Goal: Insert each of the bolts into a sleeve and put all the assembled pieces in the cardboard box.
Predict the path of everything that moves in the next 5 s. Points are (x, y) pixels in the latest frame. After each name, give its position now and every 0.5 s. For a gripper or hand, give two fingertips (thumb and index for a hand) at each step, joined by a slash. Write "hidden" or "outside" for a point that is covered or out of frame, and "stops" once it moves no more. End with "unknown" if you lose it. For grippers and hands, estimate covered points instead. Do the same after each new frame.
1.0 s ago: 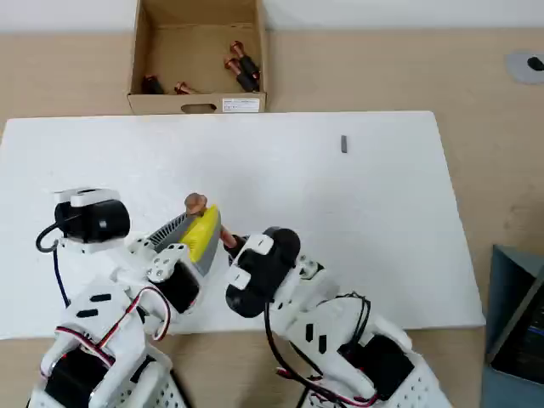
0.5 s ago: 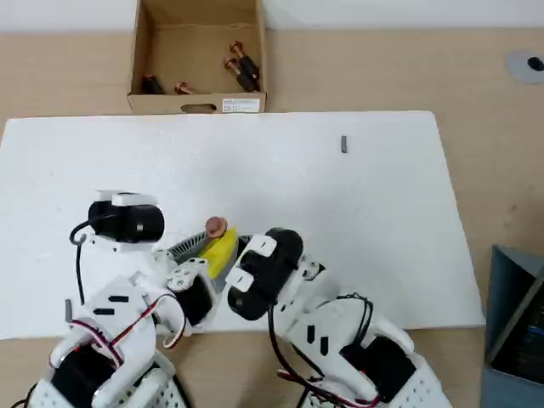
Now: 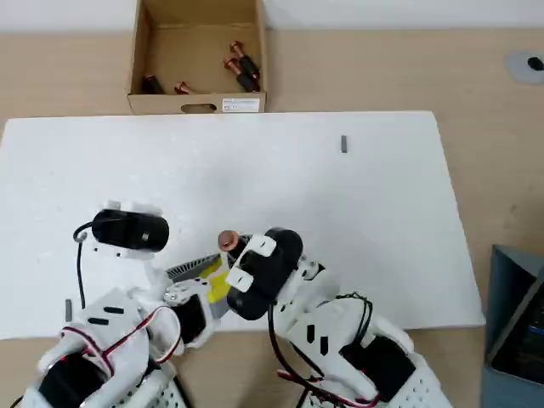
copper bolt: (239, 251) (240, 251) (269, 231) (295, 212) hidden hidden hidden hidden hidden hidden (224, 77)
black sleeve: (244, 255) (245, 255) hidden (298, 218) hidden hidden hidden hidden hidden hidden (229, 82)
left gripper: (223, 254)/(239, 267) (181, 234)/(200, 238) (134, 242)/(149, 242) (108, 254)/(121, 252) (114, 268)/(126, 265) stops
right gripper: (232, 258)/(246, 238) (232, 258)/(247, 237) (262, 240)/(279, 223) (284, 207)/(303, 194) (262, 129)/(281, 117) (221, 73)/(238, 61) (221, 77)/(231, 55) (221, 82)/(225, 49) (220, 81)/(224, 46) (219, 74)/(231, 46) (234, 69)/(248, 46)

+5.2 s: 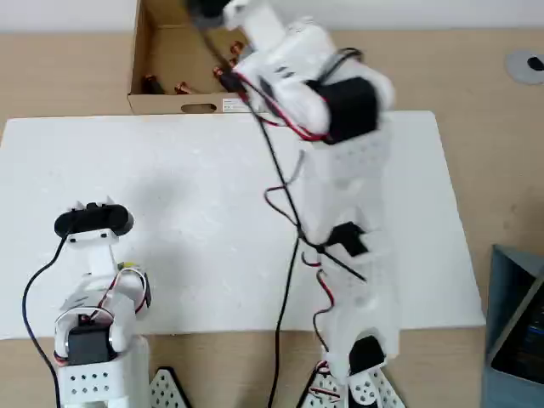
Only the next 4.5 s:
right gripper: (242, 66)/(257, 46) (321, 123)/(343, 102) (347, 171)/(369, 154) (336, 213)/(355, 203) (328, 237)/(345, 229) (326, 245)/(343, 238) (326, 250)/(342, 243) stops
human hand: outside outside outside outside outside outside outside outside (532, 402)/(528, 351) (519, 397)/(524, 338)

